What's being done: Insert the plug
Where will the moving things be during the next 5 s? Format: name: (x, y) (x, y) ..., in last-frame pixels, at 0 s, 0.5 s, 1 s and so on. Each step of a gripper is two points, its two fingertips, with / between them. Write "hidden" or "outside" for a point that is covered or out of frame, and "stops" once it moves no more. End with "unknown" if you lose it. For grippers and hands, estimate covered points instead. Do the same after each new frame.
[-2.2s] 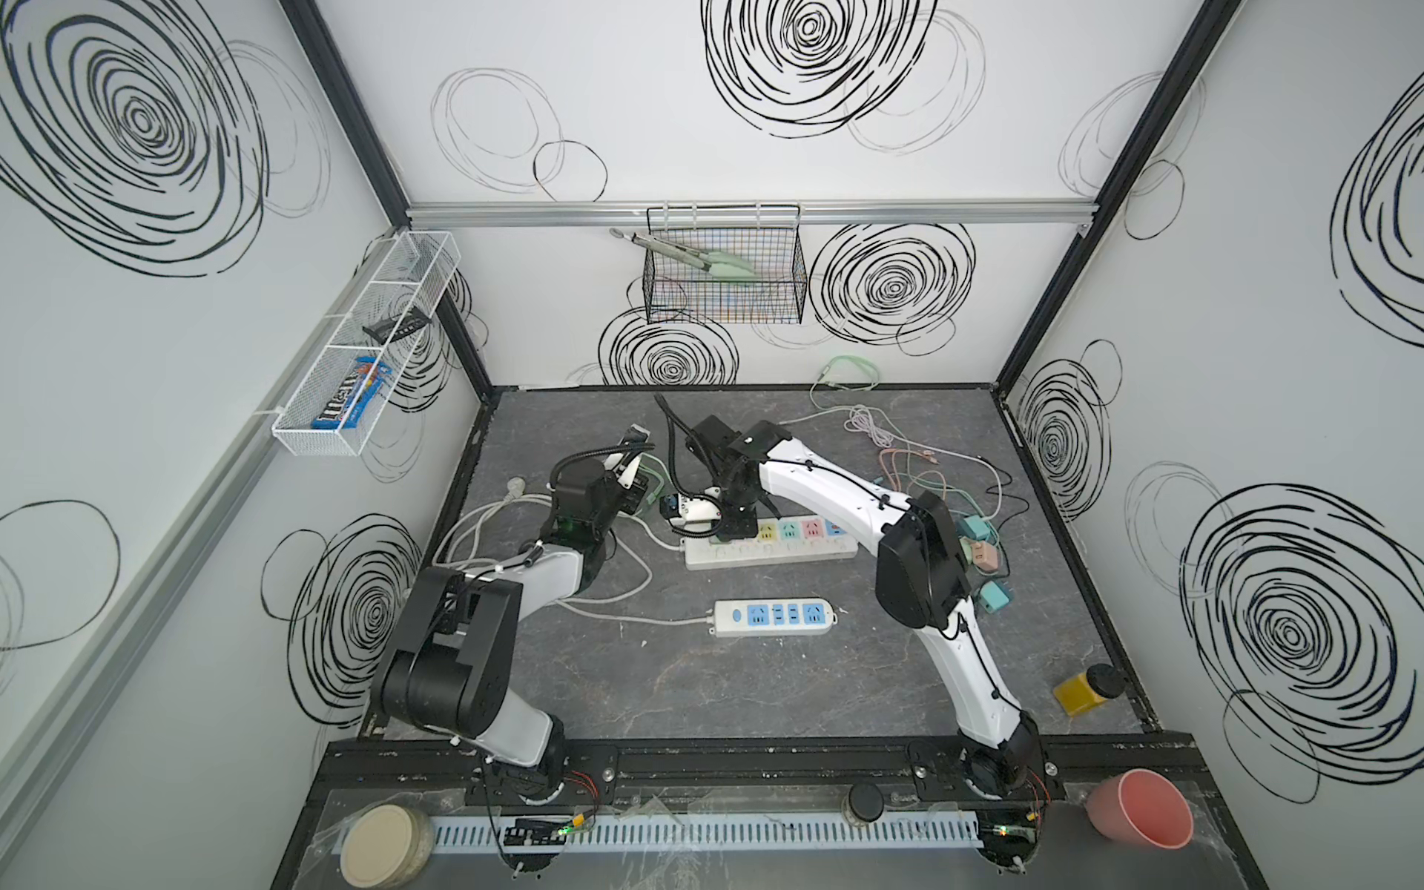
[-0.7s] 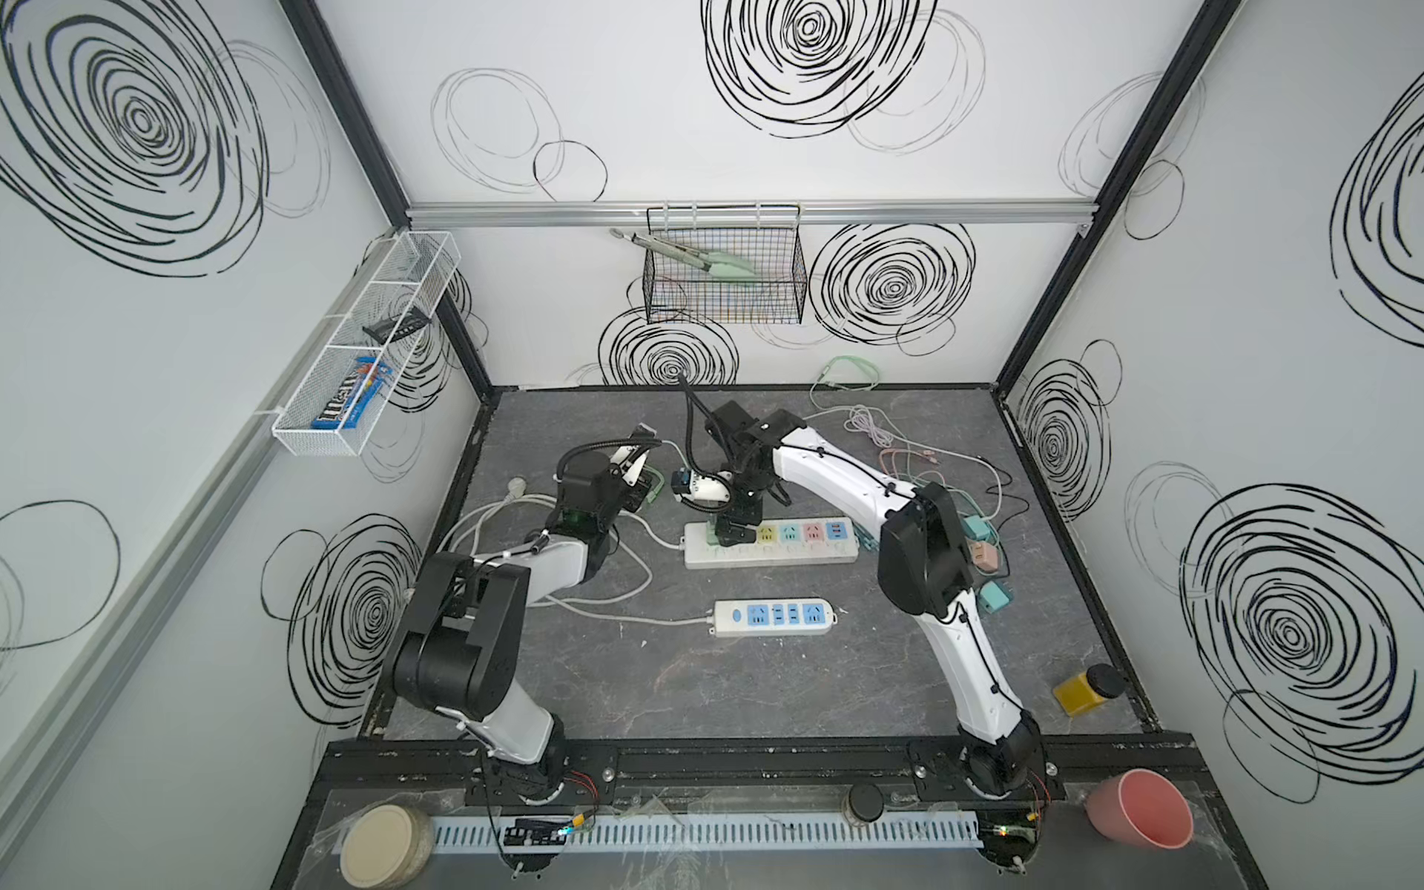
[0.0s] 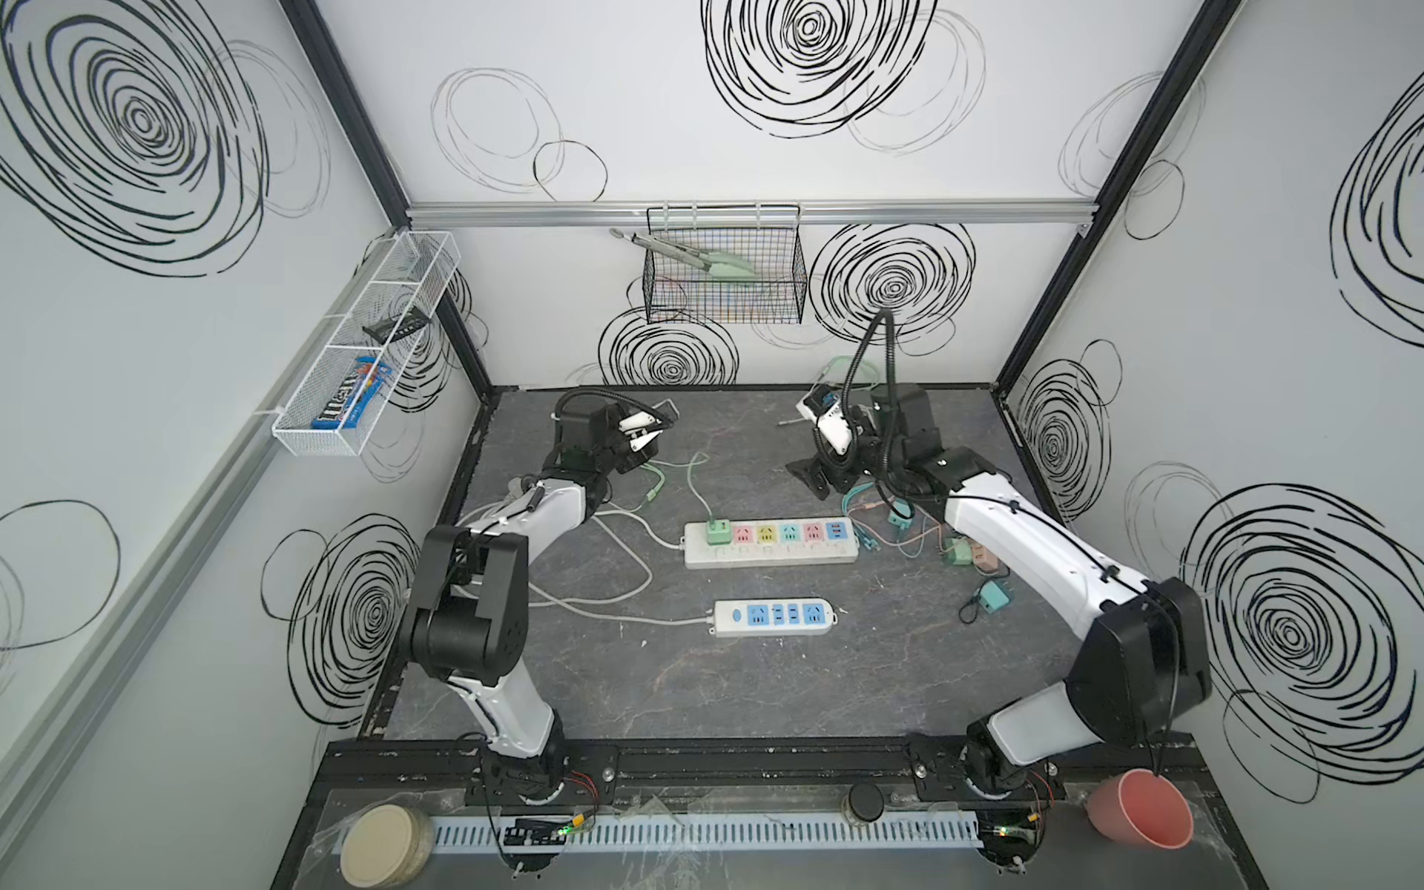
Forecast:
teal plug with teal cable: (901, 514) (901, 514) (901, 514) hidden hidden hidden hidden (846, 465) (805, 485) (795, 498) (796, 495)
light green plug: (959, 552) (959, 552) (959, 552) (959, 552) (959, 552) (959, 552) (959, 552) hidden hidden (908, 585) (906, 585)
robot's left gripper: (635, 400)/(654, 428) (603, 427)/(639, 466) (588, 395)/(643, 408) (580, 428)/(636, 418) (563, 447)/(618, 429) (572, 447)/(627, 433) (596, 436)/(653, 429) (696, 435)/(745, 449) (756, 458)/(791, 475) (778, 481)/(799, 490) (785, 485)/(795, 489)
robot's right gripper: (786, 468)/(820, 428) (835, 413)/(884, 400) (886, 473)/(931, 490) (892, 490)/(933, 515) (884, 506)/(922, 523) (885, 515)/(914, 525) (890, 497)/(912, 503) (826, 464)/(844, 454) (794, 502)/(805, 479) (785, 508)/(795, 482) (781, 512)/(796, 475)

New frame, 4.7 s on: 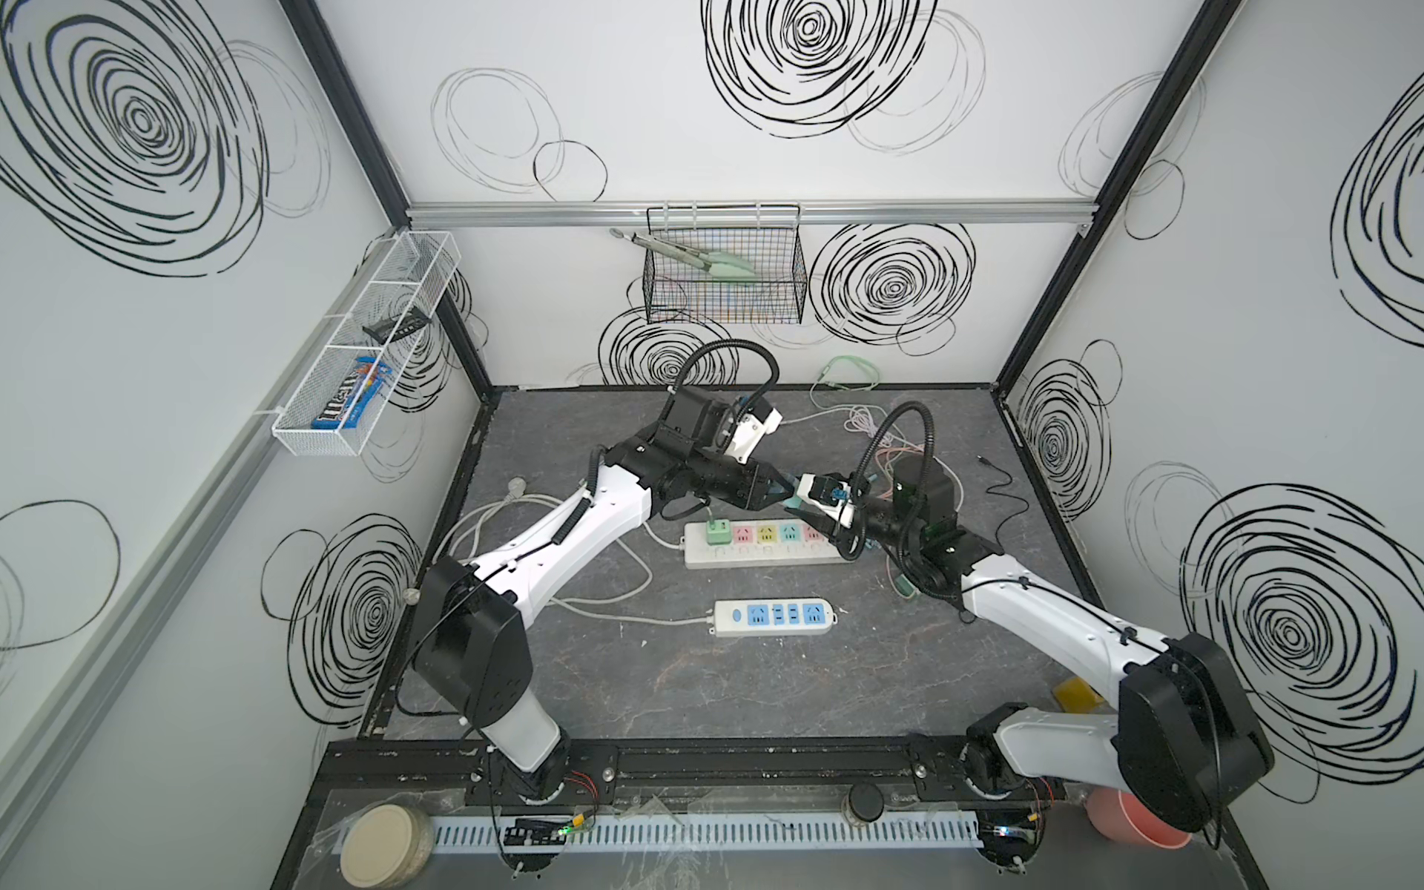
teal plug with teal cable: (794, 498) (796, 489) (801, 463) (830, 425) (851, 405) (872, 385) (843, 374) (810, 388) (780, 374) stops
light green plug: (908, 585) (906, 586) (900, 588) (879, 587) (880, 576) (881, 565) (885, 541) stops
teal plug with pale cable: hidden hidden (900, 556) (882, 552) (895, 543) (908, 534) stops
robot's left gripper: (786, 486)/(796, 490) (784, 480)/(794, 485) (785, 460)/(796, 466) (822, 410)/(833, 418) (834, 395)/(845, 405) (854, 381)/(866, 391) (829, 365)/(841, 375) (798, 398)/(810, 404) (758, 372)/(770, 377) stops
robot's right gripper: (784, 509)/(793, 483) (792, 512)/(819, 468) (863, 461)/(910, 454) (851, 492)/(888, 491) (920, 441)/(922, 442) (1022, 256)/(1025, 256) (1030, 231)/(1033, 231) (927, 392)/(964, 395) (919, 444)/(967, 454) (882, 471)/(932, 468) (878, 482)/(915, 454)

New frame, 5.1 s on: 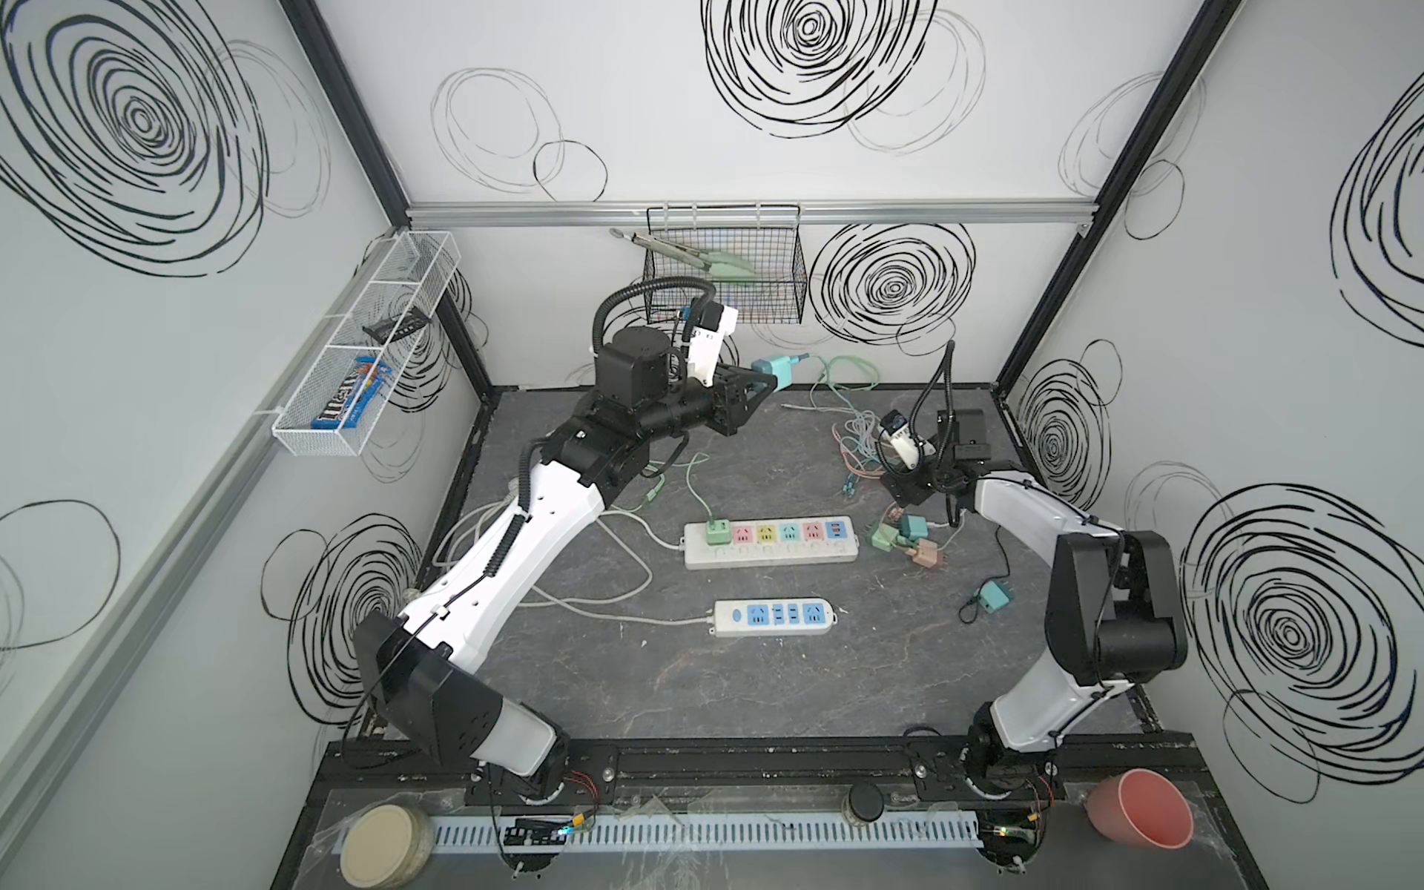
teal plug with teal cable: (779, 372) (583, 354) (652, 371) (671, 365) (683, 346) (672, 340) (596, 342) (576, 343) (676, 293) (765, 256) (765, 257)
robot's left gripper: (762, 375)/(775, 380) (569, 358)/(582, 353) (638, 374)/(652, 372) (655, 366)/(669, 365) (667, 340)/(682, 340) (666, 341)/(681, 342) (565, 343)/(580, 340) (564, 351)/(579, 347) (660, 315)/(676, 317) (741, 252)/(757, 260) (739, 258)/(753, 268)
robot's right gripper: (882, 481)/(916, 455) (983, 389)/(987, 388) (1010, 323)/(1014, 322) (892, 463)/(918, 431) (828, 491)/(851, 450) (800, 505)/(809, 472) (841, 449)/(842, 447) (1048, 383)/(1050, 383) (940, 401)/(988, 395) (799, 430)/(829, 399) (732, 445)/(753, 407)

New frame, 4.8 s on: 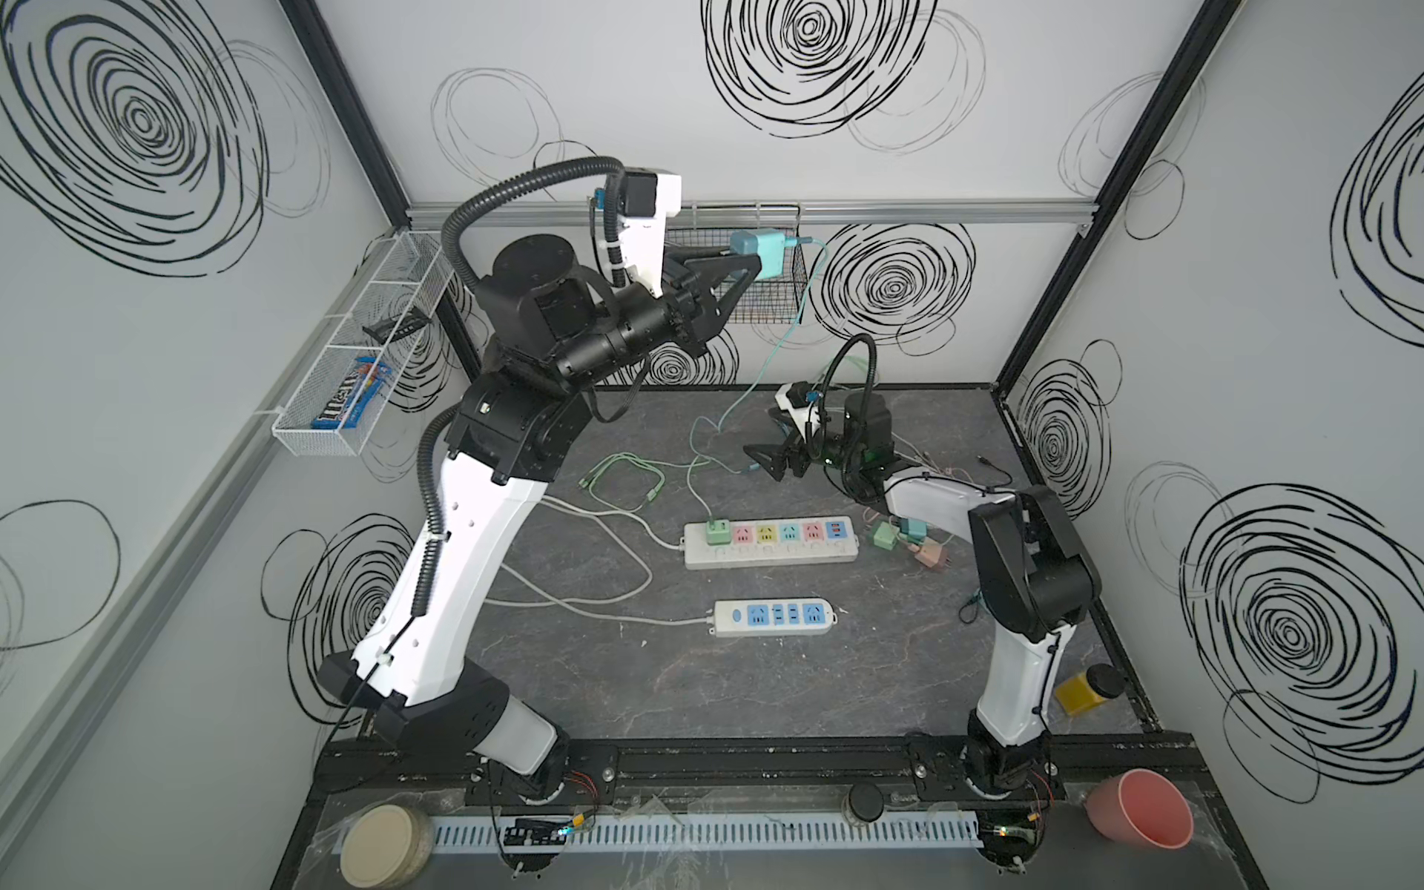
teal plug with teal cable: (765, 254) (763, 263) (766, 314) (769, 365) (772, 416) (776, 421) (779, 425) (777, 428) (770, 429) (773, 429) (767, 406)
robot's left gripper: (741, 255)/(756, 264) (739, 264)/(753, 271) (718, 247)/(731, 249) (742, 391)/(753, 394) (759, 417)/(766, 415) (767, 429)/(770, 426) (769, 437)/(770, 433) (770, 434)/(771, 430) (756, 435)/(758, 432) (763, 439)/(765, 435) (744, 402)/(748, 397)
robot's right gripper: (747, 446)/(772, 412) (754, 433)/(786, 403) (823, 398)/(861, 383) (833, 413)/(873, 404) (819, 436)/(836, 444) (789, 442)/(793, 457) (788, 429)/(787, 436) (783, 428)/(781, 435) (792, 421)/(791, 431) (780, 436)/(779, 443) (796, 452)/(798, 459)

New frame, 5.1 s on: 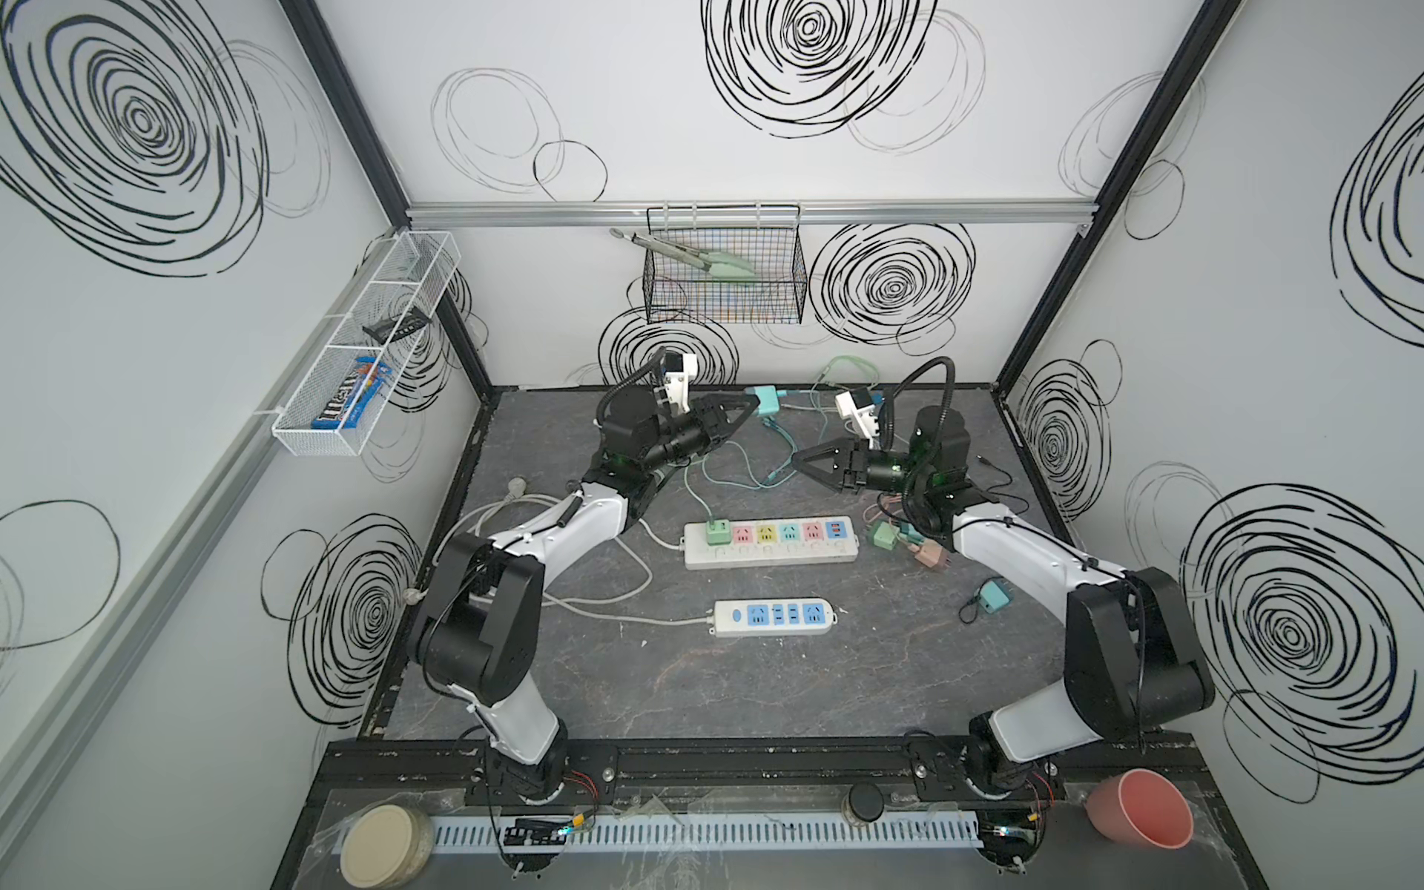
teal plug with teal cable: (765, 400) (770, 418) (770, 418) (772, 422) (774, 425) (774, 430) (768, 452) (745, 518) (743, 525) hidden hidden
robot's left gripper: (751, 405)/(755, 401) (758, 424)/(760, 420) (761, 427)/(763, 423) (760, 428)/(762, 424) (764, 433)/(766, 429) (738, 439)/(750, 430) (633, 446)/(672, 437) (584, 470)/(629, 455) stops
robot's right gripper: (794, 456)/(795, 462) (793, 432)/(792, 442) (784, 418)/(782, 426) (780, 417)/(779, 425) (776, 423)/(776, 428) (779, 427)/(781, 427) (767, 461)/(770, 450) (750, 525)/(748, 512) (749, 528)/(747, 514) stops

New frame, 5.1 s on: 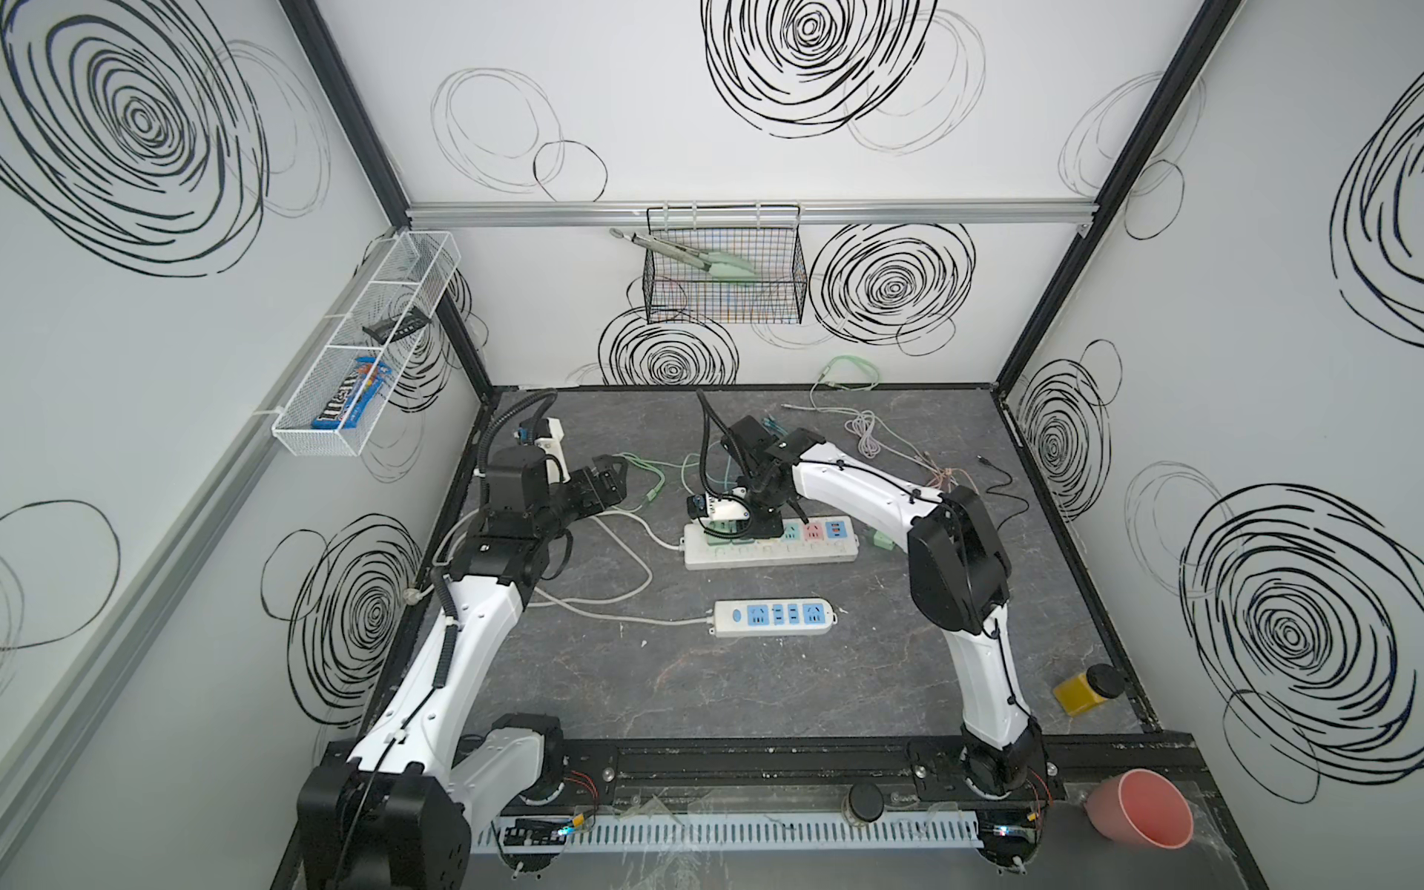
pink plug: hidden (928, 552) (928, 552) (928, 552) (928, 552) (928, 552) (923, 548) (917, 543) (854, 561) hidden hidden
robot's left gripper: (580, 476)/(625, 462) (588, 473)/(637, 461) (623, 451)/(681, 450) (656, 450)/(713, 455) (656, 441)/(714, 448) (651, 440)/(709, 447) (649, 439)/(708, 446) (657, 445)/(715, 455) (675, 457)/(731, 475) (741, 490)/(787, 529) (830, 570)/(847, 617)
robot's right gripper: (744, 539)/(742, 523) (769, 571)/(769, 524) (807, 501)/(841, 459) (900, 471)/(942, 480) (881, 528)/(906, 534) (875, 521)/(896, 522) (885, 519)/(891, 519) (894, 502)/(896, 503) (846, 522)/(848, 522) (862, 554)/(864, 555) (881, 558)/(883, 559)

